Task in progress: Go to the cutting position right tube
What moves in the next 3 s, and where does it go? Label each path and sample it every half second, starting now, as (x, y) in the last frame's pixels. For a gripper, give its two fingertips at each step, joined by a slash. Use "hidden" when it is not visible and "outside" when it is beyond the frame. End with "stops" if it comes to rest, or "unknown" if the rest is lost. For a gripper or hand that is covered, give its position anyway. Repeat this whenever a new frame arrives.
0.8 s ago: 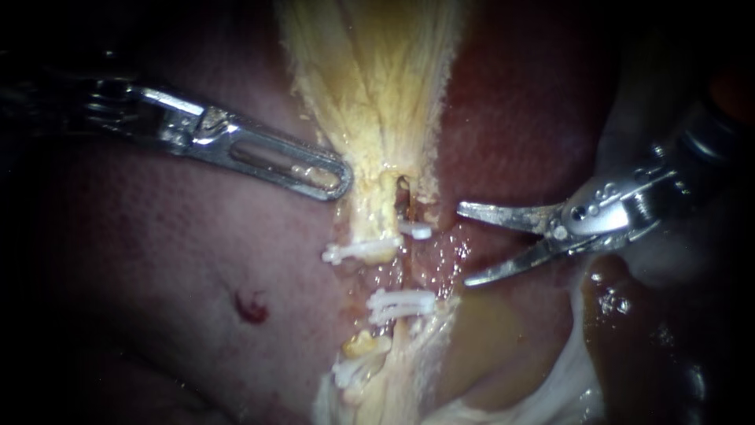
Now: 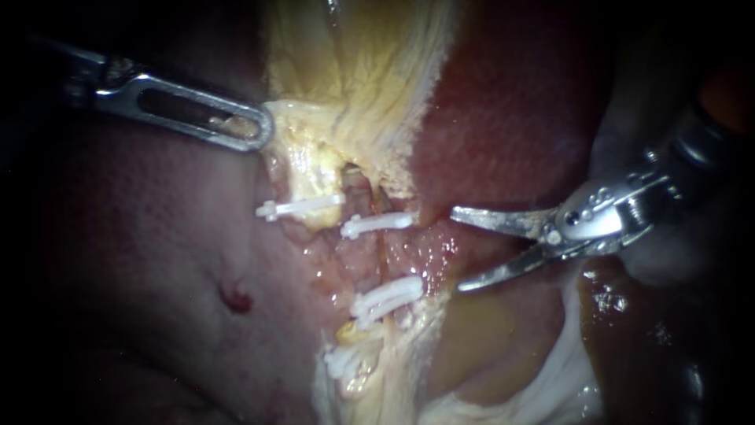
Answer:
pair of white surgical clips: (388, 299) (389, 300) (390, 301) (390, 301) (386, 304) (378, 309) (376, 309)
right gripper: (451, 213)/(458, 288) (414, 240)/(412, 307) (393, 230)/(393, 287) (363, 240)/(369, 295) (335, 252)/(347, 306) (314, 260)/(329, 316) (306, 260)/(320, 315)

